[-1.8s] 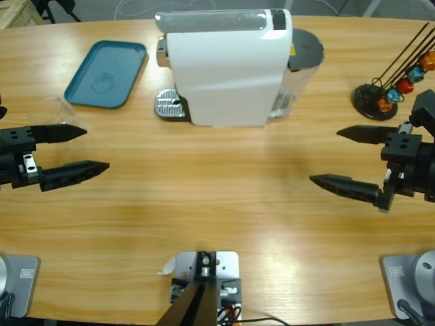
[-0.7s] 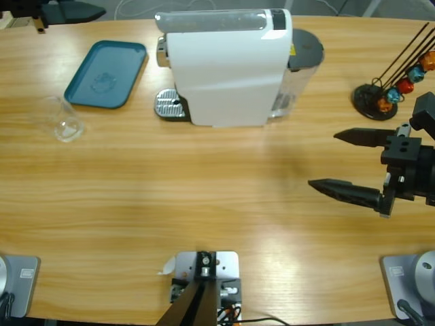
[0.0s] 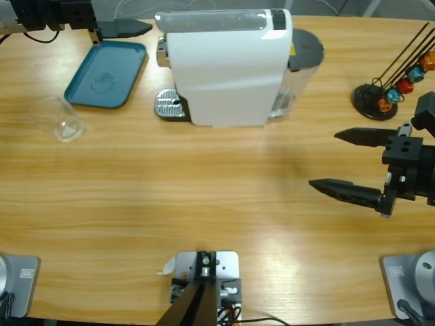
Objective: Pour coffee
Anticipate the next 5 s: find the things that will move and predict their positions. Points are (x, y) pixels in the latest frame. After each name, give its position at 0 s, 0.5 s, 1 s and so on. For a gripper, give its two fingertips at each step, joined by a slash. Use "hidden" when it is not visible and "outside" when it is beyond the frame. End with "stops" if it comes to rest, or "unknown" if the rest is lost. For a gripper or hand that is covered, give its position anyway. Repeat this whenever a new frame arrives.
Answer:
silver coffee machine lever: (211, 21) (211, 21) (211, 21) (211, 20) (226, 15) (249, 6) (259, 3) stops
left gripper: (153, 27)/(146, 24) (157, 25)/(152, 23) (158, 22)/(155, 19) (160, 19)/(158, 14) (126, 29)/(123, 25) (67, 49)/(62, 46) (30, 94)/(24, 92) (21, 121)/(15, 119) (25, 122)/(19, 120) (30, 122)/(23, 120) (34, 122)/(28, 120)
right gripper: (309, 182)/(334, 136) (309, 182)/(334, 136) (309, 182)/(334, 136) (309, 182)/(334, 136) (314, 176)/(342, 131) (324, 166)/(355, 123) (347, 120)/(395, 84) (399, 82)/(428, 57) (423, 73)/(431, 55) (420, 69)/(426, 55) (417, 64)/(421, 56)

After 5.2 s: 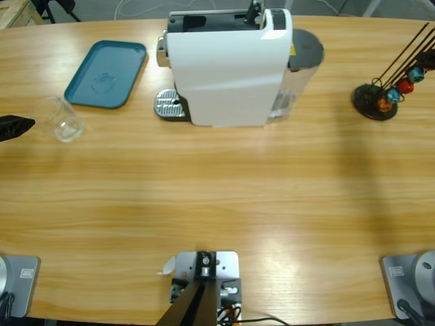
orange coffee capsule: (428, 61) (428, 61) (428, 61) (428, 61) (428, 60) hidden (342, 19) (203, 46) (162, 38) (170, 12) (179, 11)
right gripper: (415, 62)/(419, 55) (414, 62)/(419, 54) (425, 66)/(429, 58) (427, 66)/(431, 58) (428, 66)/(432, 57) outside (350, 29)/(355, 13) (210, 52)/(211, 38) (169, 42)/(168, 30) (177, 15)/(177, 6) (187, 14)/(186, 5)

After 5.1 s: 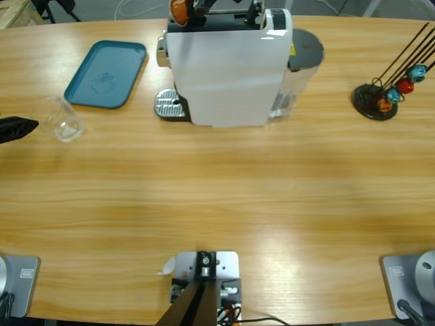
silver coffee machine lever: (259, 3) (259, 3) (259, 3) (259, 3) (259, 3) (259, 3) (252, 3) (241, 2) (230, 2) (211, 10) (211, 15)
right gripper: (188, 15)/(188, 5) (191, 20)/(190, 10) (187, 25)/(188, 12) outside outside outside outside outside outside (187, 10)/(187, 3) (185, 19)/(185, 11)

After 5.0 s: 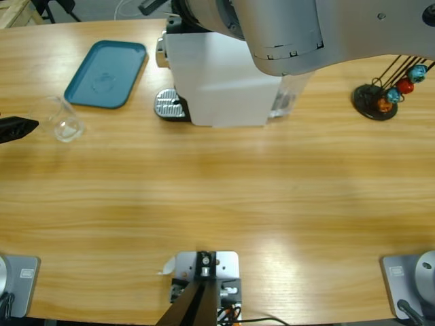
clear glass cup: (56, 119) (56, 119) (56, 119) (56, 119) (56, 119) (56, 119) (56, 119) (72, 117) (88, 115) (105, 109) (126, 89)
left gripper: (39, 123)/(33, 122) (39, 123)/(33, 122) (41, 123)/(34, 122) (31, 113)/(24, 111) (56, 99)/(49, 95) (64, 112)/(56, 106) (73, 111)/(64, 104) (89, 111)/(80, 103) (105, 111)/(96, 103) (122, 108)/(113, 98) (143, 92)/(135, 79)
right gripper: (185, 19)/(185, 11) (182, 25)/(182, 16) (177, 33)/(177, 22) (166, 46)/(174, 33) (314, 97)/(360, 32) (326, 104)/(371, 40) (324, 111)/(368, 48) (329, 109)/(372, 47) (333, 107)/(376, 47) (347, 107)/(389, 49) (391, 113)/(427, 59)

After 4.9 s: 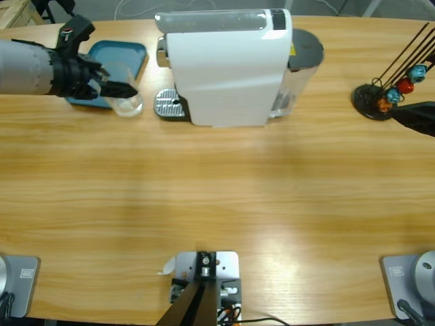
clear glass cup: (121, 89) (148, 88) (159, 88) stops
left gripper: (138, 92)/(129, 79) (163, 92)/(157, 77) (175, 90)/(170, 76) (179, 96)/(171, 71) (164, 92)/(152, 66) (74, 116)/(37, 90) (73, 123)/(36, 98) (71, 130)/(35, 105) (70, 134)/(35, 110) stops
right gripper: (387, 112)/(425, 58) (403, 117)/(434, 62) (406, 120)/(434, 67) (408, 123)/(434, 69) (423, 111)/(434, 58) (365, 117)/(402, 66) (330, 75)/(355, 42) (295, 33)/(307, 18) (274, 8)/(279, 4) stops

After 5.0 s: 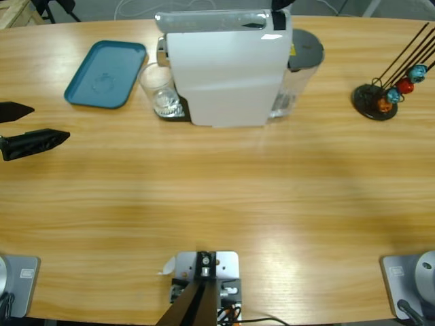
left gripper: (70, 134)/(35, 110) (70, 134)/(35, 110) (71, 134)/(35, 109) (71, 133)/(36, 108) (71, 132)/(36, 107) (77, 128)/(41, 104) (80, 128)/(44, 104) (82, 130)/(47, 106) (84, 133)/(50, 108) (89, 141)/(59, 115) (91, 144)/(62, 117)
right gripper: (272, 10)/(277, 7) outside outside outside (365, 102)/(408, 63) (382, 144)/(420, 101) (378, 155)/(414, 110) (373, 156)/(409, 112) (369, 156)/(405, 114) (368, 155)/(404, 112) (366, 154)/(403, 113)

